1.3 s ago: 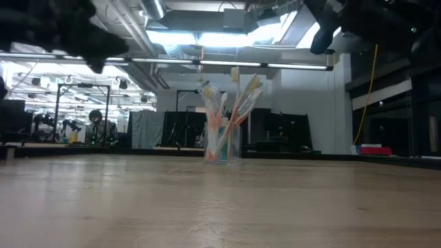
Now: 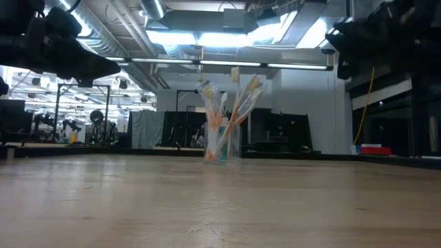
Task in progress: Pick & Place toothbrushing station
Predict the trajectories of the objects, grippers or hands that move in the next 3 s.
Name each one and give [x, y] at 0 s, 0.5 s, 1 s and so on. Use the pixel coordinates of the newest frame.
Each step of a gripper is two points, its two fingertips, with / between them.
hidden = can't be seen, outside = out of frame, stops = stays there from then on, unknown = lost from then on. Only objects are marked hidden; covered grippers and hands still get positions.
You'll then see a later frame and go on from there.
robot's right gripper: [331, 30]/[323, 39] [348, 19]/[336, 30] [360, 16]/[348, 28] [357, 41]/[347, 50] [370, 45]/[358, 52] [356, 54]/[348, 60] [356, 54]/[348, 61]

